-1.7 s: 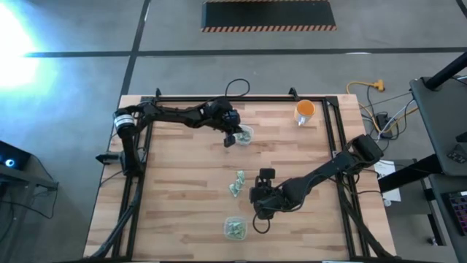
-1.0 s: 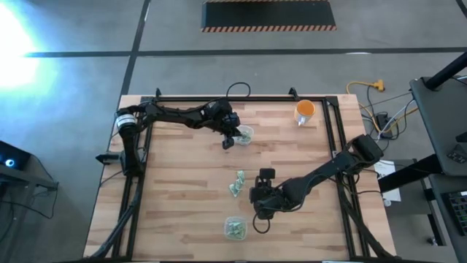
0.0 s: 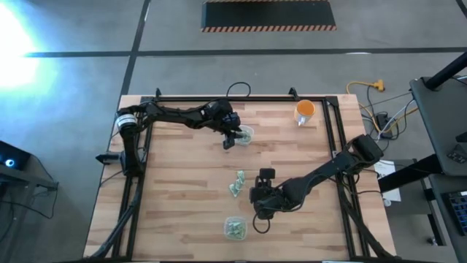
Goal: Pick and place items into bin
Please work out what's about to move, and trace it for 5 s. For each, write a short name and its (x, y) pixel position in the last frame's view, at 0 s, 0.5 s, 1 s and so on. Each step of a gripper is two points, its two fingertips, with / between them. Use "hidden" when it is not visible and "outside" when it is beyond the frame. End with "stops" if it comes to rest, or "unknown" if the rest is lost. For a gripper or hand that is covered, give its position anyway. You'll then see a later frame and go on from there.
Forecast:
robot's left gripper: (242, 131)/(242, 136) (244, 131)/(244, 137) (235, 143)/(232, 150) (204, 157)/(201, 164) (193, 152)/(191, 159) (195, 151)/(193, 159) (197, 151)/(195, 159) stops
robot's right gripper: (255, 191)/(255, 189) (256, 191)/(256, 188) (255, 191)/(255, 189) (243, 195)/(243, 193) (241, 188)/(241, 184) (242, 185)/(244, 176) (245, 182)/(247, 173) (243, 184)/(244, 175) (240, 184)/(241, 176) (241, 181)/(241, 179) (241, 178)/(241, 178)

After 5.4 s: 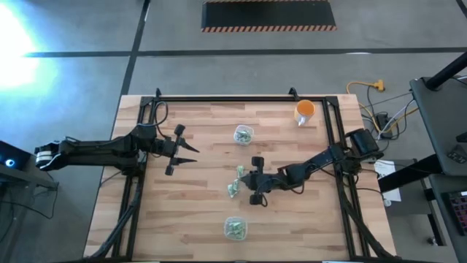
green wrapped candy: (240, 172) (240, 172) (240, 172) (240, 172) (240, 172) (238, 170) (236, 171) (235, 177) (246, 194) stops
robot's right gripper: (241, 179)/(241, 178) (240, 178)/(241, 172) (237, 179)/(238, 170) (238, 179)/(238, 170) (239, 177)/(240, 169) (241, 173)/(241, 173) (240, 172)/(240, 172) (240, 176)/(240, 176) (243, 183)/(243, 183) (247, 197)/(247, 194) (248, 204)/(248, 194)

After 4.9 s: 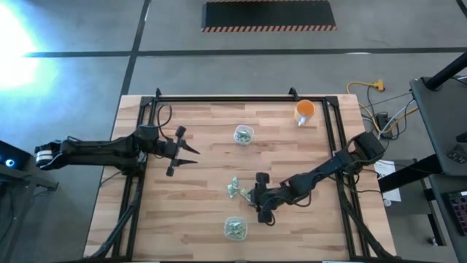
green wrapped candy: (246, 194) (246, 194) (246, 194) (246, 194) (246, 194) (245, 198) (242, 212) (238, 226) (235, 229) stops
robot's right gripper: (248, 203)/(248, 194) (247, 204)/(247, 192) (246, 201)/(247, 189) (246, 198)/(246, 188) (247, 192)/(247, 192) (246, 194)/(246, 194) (244, 218)/(244, 218) (236, 229)/(236, 229) (232, 232)/(232, 232) (234, 232)/(232, 229) (235, 231)/(232, 224)

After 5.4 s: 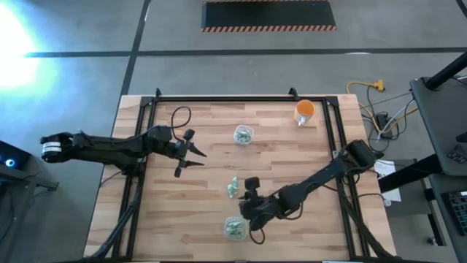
green wrapped candy: (235, 183) (235, 183) (235, 183) (235, 183) (235, 184) (234, 184) (235, 182) (236, 186) (238, 205) (239, 224) (237, 227)
robot's left gripper: (206, 156)/(205, 163) (204, 154)/(202, 161) (198, 153)/(196, 160) stops
robot's right gripper: (240, 204)/(239, 199) (233, 191)/(233, 183) (235, 189)/(236, 177) (234, 187)/(235, 176) (234, 187)/(234, 177) (234, 188)/(234, 180) (234, 185)/(234, 182) (234, 185)/(234, 184) (238, 205)/(237, 204) (241, 224)/(240, 222) (237, 227)/(236, 226)

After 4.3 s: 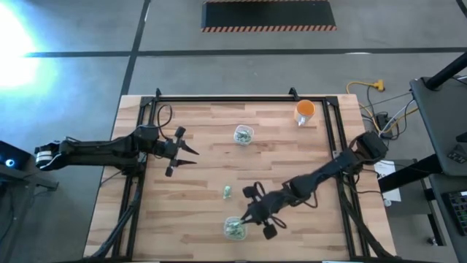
robot's left gripper: (199, 154)/(197, 161) (199, 154)/(197, 161) (200, 155)/(198, 162) (202, 156)/(200, 163) (205, 176)/(201, 182) (212, 182)/(208, 187) (221, 191)/(217, 197) (228, 193)/(224, 199) (230, 195)/(226, 201) stops
robot's right gripper: (241, 221)/(240, 220) (237, 226)/(237, 225) (237, 229)/(236, 226) (239, 236)/(235, 228) (242, 220)/(240, 213) (249, 205)/(248, 200) (254, 200)/(254, 195) stops

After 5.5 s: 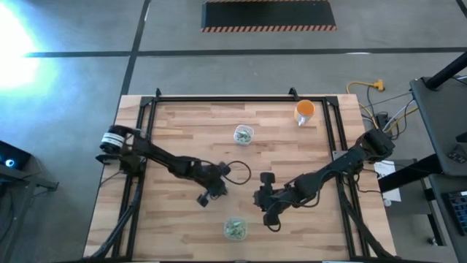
green wrapped candy: (225, 190) (225, 164) (237, 138) (244, 130) (244, 133) stops
robot's left gripper: (228, 195)/(228, 195) (228, 169)/(228, 170) (238, 134)/(238, 135) (247, 131)/(247, 131) (245, 133)/(245, 133) (245, 131)/(245, 135) (247, 127)/(247, 135) (238, 115)/(238, 123) (217, 117)/(218, 126) (208, 122)/(209, 131) (201, 130)/(201, 139)
robot's right gripper: (254, 202)/(254, 197) (255, 202)/(254, 197) (255, 202)/(255, 197) (255, 202)/(255, 197) (255, 201)/(255, 196) (255, 202)/(255, 197) (255, 201)/(255, 196) (254, 202)/(254, 197) (245, 181)/(245, 176) (259, 158)/(259, 152) (283, 150)/(284, 144)

